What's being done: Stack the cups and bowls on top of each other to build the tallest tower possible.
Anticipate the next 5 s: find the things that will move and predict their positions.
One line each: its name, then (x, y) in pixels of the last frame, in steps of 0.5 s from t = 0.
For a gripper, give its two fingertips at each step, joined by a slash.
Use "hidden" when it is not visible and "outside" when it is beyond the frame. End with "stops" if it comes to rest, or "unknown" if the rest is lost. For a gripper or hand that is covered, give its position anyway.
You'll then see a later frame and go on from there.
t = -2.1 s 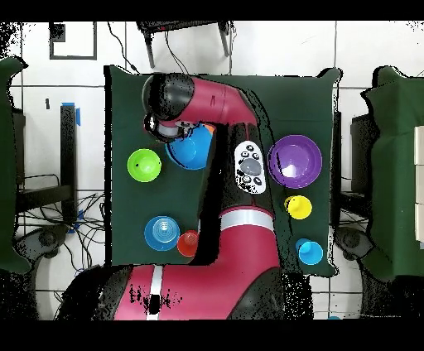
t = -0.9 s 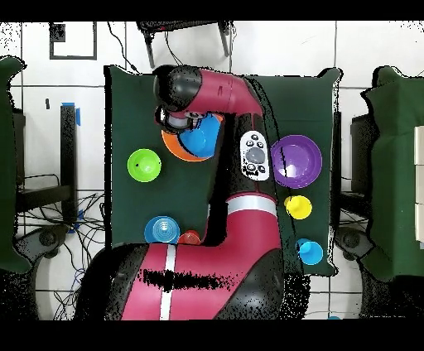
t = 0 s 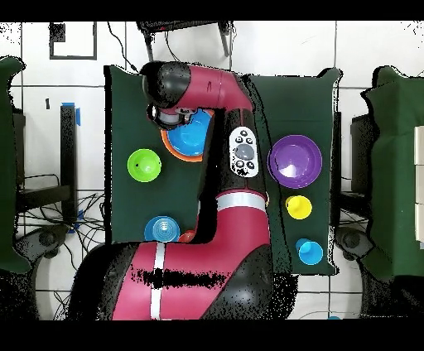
gripper: (164, 121)/(177, 123) (164, 120)/(177, 122) (157, 128)/(172, 129) (138, 129)/(153, 129) (132, 139)/(146, 139) (135, 148)/(149, 147) (135, 167)/(149, 167) (139, 181)/(153, 180) (140, 187)/(153, 186) (141, 188)/(154, 187) (144, 191)/(157, 191)

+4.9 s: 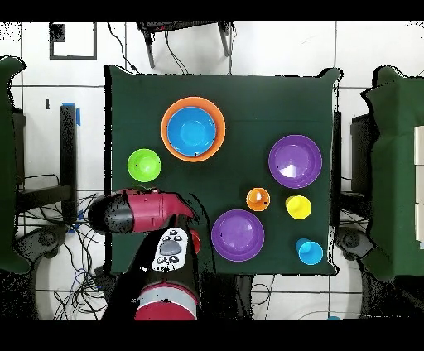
gripper: (144, 191)/(156, 190) (151, 195)/(164, 195) (157, 194)/(169, 195) (156, 189)/(169, 189) (154, 189)/(167, 190) (155, 188)/(168, 188) (156, 194)/(168, 194) (151, 204)/(164, 204) (146, 214)/(159, 214) (142, 219)/(155, 218) (140, 220)/(153, 220)

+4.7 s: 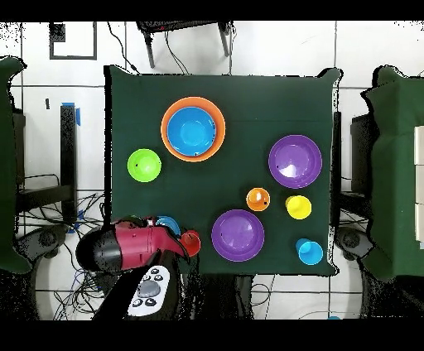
gripper: (141, 218)/(154, 218) (139, 220)/(152, 219) (141, 218)/(154, 218) (144, 217)/(156, 218) (145, 217)/(157, 218) (146, 220)/(158, 221) (146, 225)/(158, 225) (144, 226)/(156, 226) (146, 226)/(157, 226) (146, 226)/(158, 225) (150, 222)/(162, 222)

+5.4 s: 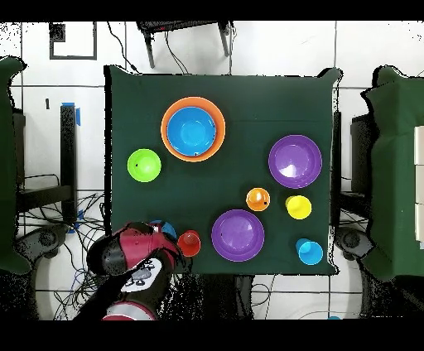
gripper: (148, 222)/(160, 222) (143, 223)/(155, 223) (139, 217)/(151, 218) (136, 215)/(148, 217) (136, 216)/(148, 218) (137, 216)/(149, 218) (137, 216)/(149, 218) (137, 215)/(149, 217) (134, 213)/(146, 214) (140, 223)/(152, 225) (143, 230)/(155, 231)

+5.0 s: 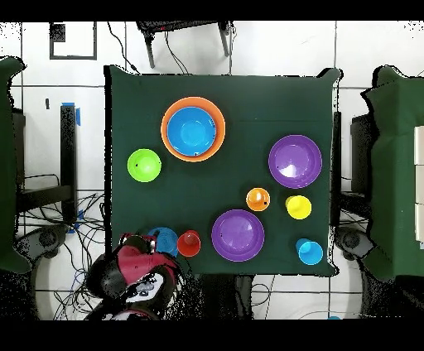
small translucent blue bowl: (162, 244) (161, 244) (161, 244) (161, 244) (161, 244) (161, 245) (162, 246) (163, 247) (165, 248) (169, 247) (171, 245)
red cup: (189, 243) (189, 243) (189, 243) (189, 243) (189, 243) (189, 243) (189, 243) (190, 243) (192, 244) (198, 249) (200, 250)
gripper: (143, 229)/(155, 231) (138, 238)/(150, 239) (133, 239)/(145, 239) (136, 241)/(148, 242) (140, 239)/(152, 240) (145, 235)/(157, 237) (146, 236)/(158, 237) (147, 241)/(159, 242) (149, 241)/(160, 242) (156, 240)/(156, 240) (157, 239)/(157, 239)

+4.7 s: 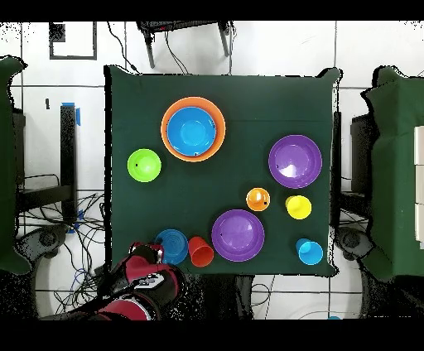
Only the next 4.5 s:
small translucent blue bowl: (171, 247) (171, 244) (163, 240) (158, 238) (157, 233) (158, 225) (156, 210) (155, 186) (161, 164) (166, 154)
red cup: (201, 252) (200, 248) (195, 245) (194, 245) (194, 245) (194, 245) (194, 245) (194, 245) hidden hidden
gripper: (157, 239)/(157, 239) (156, 237)/(156, 237) (147, 234)/(147, 234) (141, 233)/(141, 233) (140, 228)/(140, 228) (140, 220)/(140, 220) (137, 203)/(137, 203) (135, 177)/(135, 177) (143, 156)/(143, 156) (152, 146)/(152, 146)

